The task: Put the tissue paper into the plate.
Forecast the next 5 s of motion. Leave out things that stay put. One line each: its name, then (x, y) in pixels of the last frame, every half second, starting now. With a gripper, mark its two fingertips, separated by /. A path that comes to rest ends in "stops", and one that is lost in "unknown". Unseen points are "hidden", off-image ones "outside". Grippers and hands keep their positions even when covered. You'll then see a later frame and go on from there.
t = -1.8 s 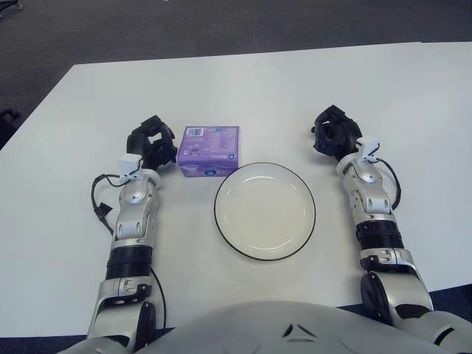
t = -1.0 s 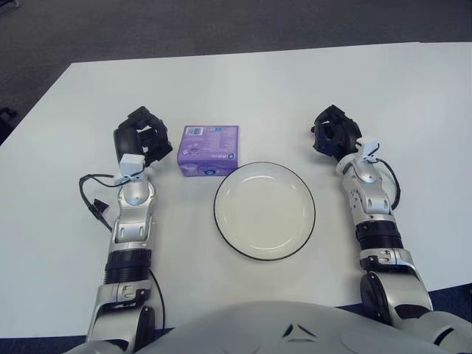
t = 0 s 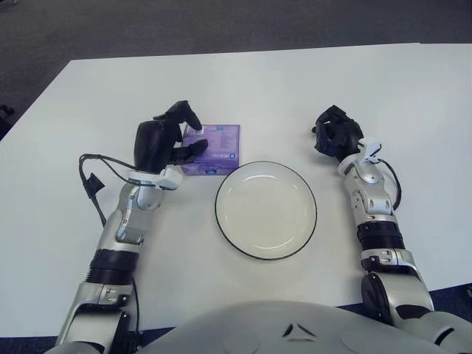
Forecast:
purple tissue pack: (209, 151) (215, 146) (217, 145) (217, 145) (217, 143) (218, 141) (218, 141) (216, 140) (210, 138) (204, 133) (206, 115)
left gripper: (206, 142)/(201, 129) (217, 154)/(216, 117) (223, 160)/(224, 105) (228, 161)/(231, 98) (227, 161)/(238, 101) (223, 162)/(245, 107) (218, 166)/(246, 118) (216, 164)/(244, 119) (216, 160)/(237, 122) (211, 155)/(229, 118) (213, 141)/(230, 97)

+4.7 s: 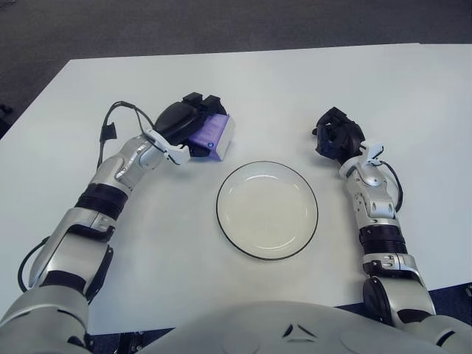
purple tissue pack: (202, 131) (209, 104) (246, 125) (260, 147) (271, 172) (269, 188) (269, 193) (268, 198) (268, 203) stops
left gripper: (209, 153)/(226, 117) (216, 133)/(232, 83) (244, 155)/(268, 103) (249, 176)/(287, 128) (254, 198)/(302, 159) (252, 210)/(302, 176) (253, 215)/(304, 181) (254, 220)/(306, 186) (255, 224)/(308, 190) (253, 222)/(314, 178) (246, 218)/(313, 161)

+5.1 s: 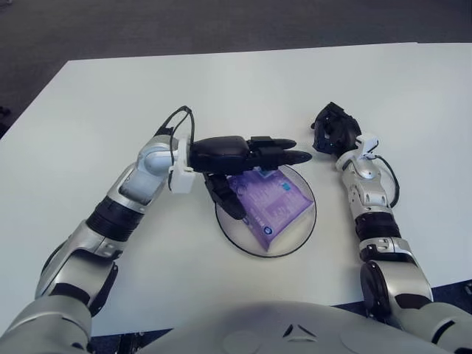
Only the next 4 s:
left gripper: (243, 217)/(311, 156) (234, 204)/(297, 134) (214, 173)/(260, 103) (197, 135)/(227, 98) (186, 131)/(204, 109) (168, 127)/(180, 127) (163, 130)/(175, 143) (164, 135)/(173, 150) (164, 137)/(173, 152)

